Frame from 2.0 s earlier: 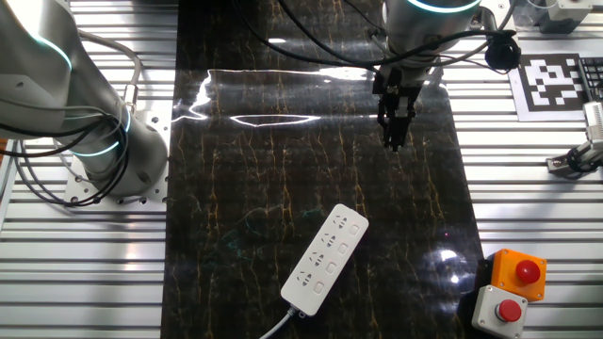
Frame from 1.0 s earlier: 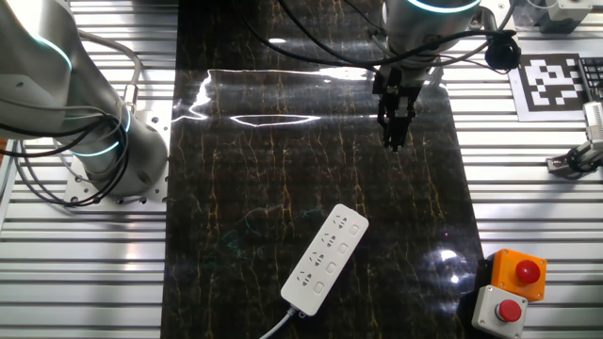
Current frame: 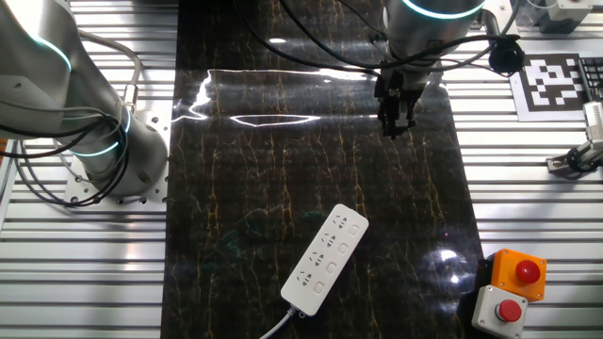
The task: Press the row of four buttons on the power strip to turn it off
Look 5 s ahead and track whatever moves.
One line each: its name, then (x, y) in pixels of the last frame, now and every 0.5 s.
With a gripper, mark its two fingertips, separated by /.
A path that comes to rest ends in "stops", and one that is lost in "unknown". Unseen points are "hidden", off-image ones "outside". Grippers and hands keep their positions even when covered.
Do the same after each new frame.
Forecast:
gripper: (383, 110)/(386, 134) (384, 122)/(384, 123) (385, 122)/(385, 122) (382, 124)/(382, 124) (372, 128)/(372, 128) (370, 130)/(370, 130) (358, 159)/(358, 159) (341, 201)/(341, 201) (331, 214)/(331, 214) stops

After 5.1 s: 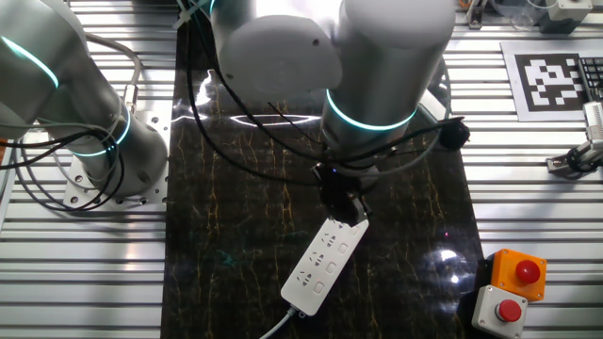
gripper: (333, 216)/(333, 216) (331, 227)/(331, 227) (330, 265)/(330, 265) (322, 290)/(331, 297) (317, 289)/(336, 303) (318, 290)/(336, 304) (319, 291)/(337, 305) (320, 291)/(337, 304) (323, 292)/(341, 305) (329, 283)/(347, 296) (332, 274)/(350, 287)

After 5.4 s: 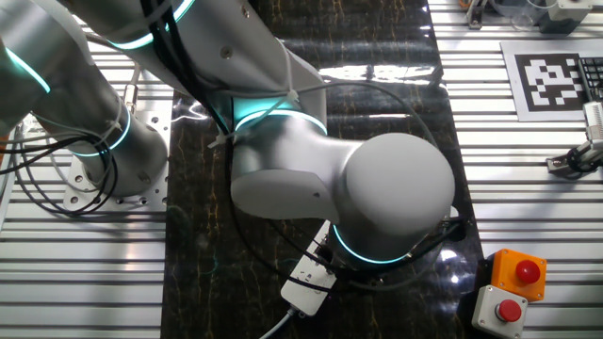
gripper: (334, 272)/(351, 285) (334, 271)/(351, 284) (338, 268)/(355, 281) (342, 255)/(359, 268) (344, 251)/(361, 264) (345, 252)/(362, 265) (352, 244)/(368, 257) (356, 234)/(373, 248) (357, 232)/(373, 246) (357, 233)/(373, 247) (357, 225)/(374, 239)

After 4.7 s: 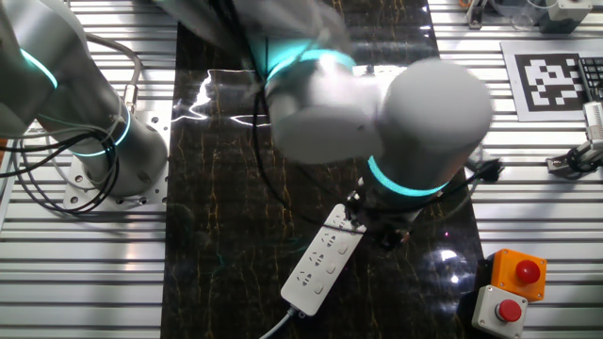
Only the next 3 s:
gripper: (358, 231)/(375, 244) (358, 220)/(373, 234) (359, 207)/(360, 208) (354, 195)/(354, 195) (349, 195)/(349, 195) (346, 197)/(346, 197) (342, 200)/(342, 200)

